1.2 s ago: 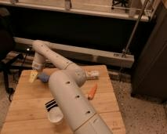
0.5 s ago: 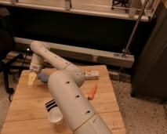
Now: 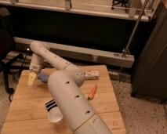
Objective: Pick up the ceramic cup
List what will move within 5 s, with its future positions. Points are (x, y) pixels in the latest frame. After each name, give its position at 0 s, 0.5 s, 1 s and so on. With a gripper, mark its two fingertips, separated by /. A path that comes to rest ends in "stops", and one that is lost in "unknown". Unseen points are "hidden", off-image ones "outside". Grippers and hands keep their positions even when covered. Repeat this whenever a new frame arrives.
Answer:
robot's right gripper: (28, 88)/(32, 81) (29, 87)/(33, 80) (29, 87)/(33, 80) (29, 87)/(33, 80) (29, 87)/(33, 80) (29, 87)/(33, 80) (33, 89)/(38, 80) (32, 98)/(35, 86) (35, 99)/(37, 84) (43, 106)/(45, 87) (49, 114)/(53, 93)

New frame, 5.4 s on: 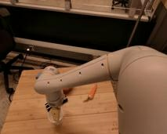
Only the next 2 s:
white ceramic cup: (56, 116) (56, 116) (56, 116) (55, 115) (52, 109)
robot's right gripper: (56, 119)/(61, 98) (58, 117)/(64, 98) (56, 113)/(65, 95) (59, 112)/(66, 100) (54, 107)/(55, 104)

